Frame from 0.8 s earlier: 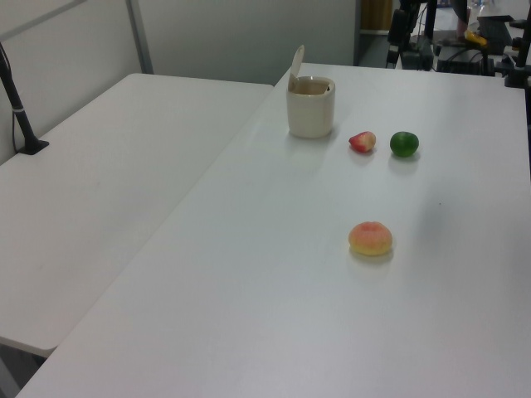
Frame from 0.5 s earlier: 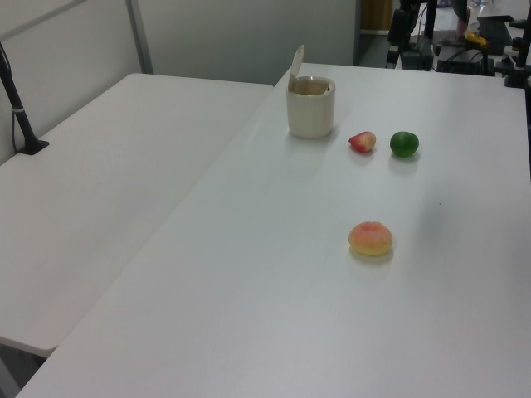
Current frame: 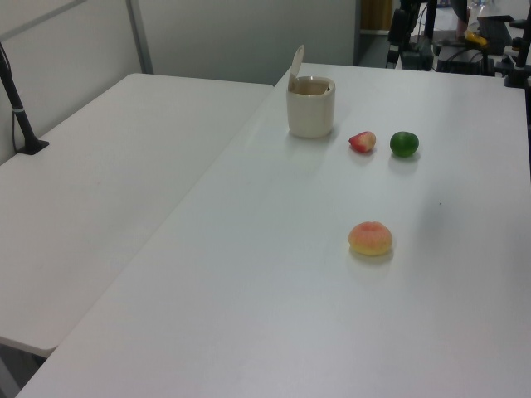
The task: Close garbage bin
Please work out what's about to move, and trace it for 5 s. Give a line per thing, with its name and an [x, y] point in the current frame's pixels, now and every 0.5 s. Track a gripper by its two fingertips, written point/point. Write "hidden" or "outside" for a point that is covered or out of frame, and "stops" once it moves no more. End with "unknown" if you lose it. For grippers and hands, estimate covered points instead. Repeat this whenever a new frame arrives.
gripper: [401, 50]/[392, 61] [397, 58]/[393, 63] [390, 59]/[390, 59] [373, 50]/[373, 50] [347, 39]/[347, 39] [322, 26]/[322, 26] [305, 25]/[305, 25] [296, 30]/[295, 30] [290, 38]/[290, 38] [293, 47]/[292, 47] [296, 49]/[296, 49]

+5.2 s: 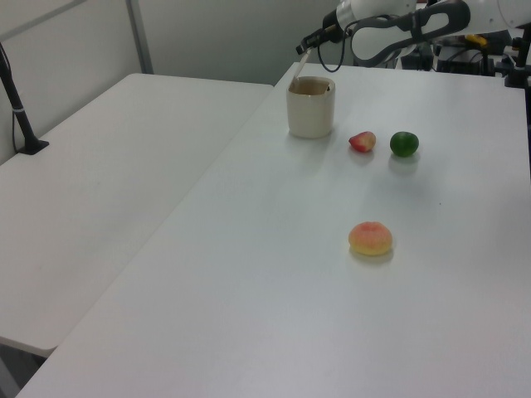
cream garbage bin lid: [300, 69] [303, 73] [307, 80] [309, 84] stops
gripper: [299, 51]/[299, 51] [308, 60]/[308, 60] [319, 69]/[319, 69] [325, 80]/[325, 81] [326, 84]/[326, 84] [326, 83]/[326, 84] [330, 62]/[330, 62] [357, 39]/[347, 43] [389, 22]/[369, 24] [405, 24]/[385, 26] [408, 46]/[390, 54]

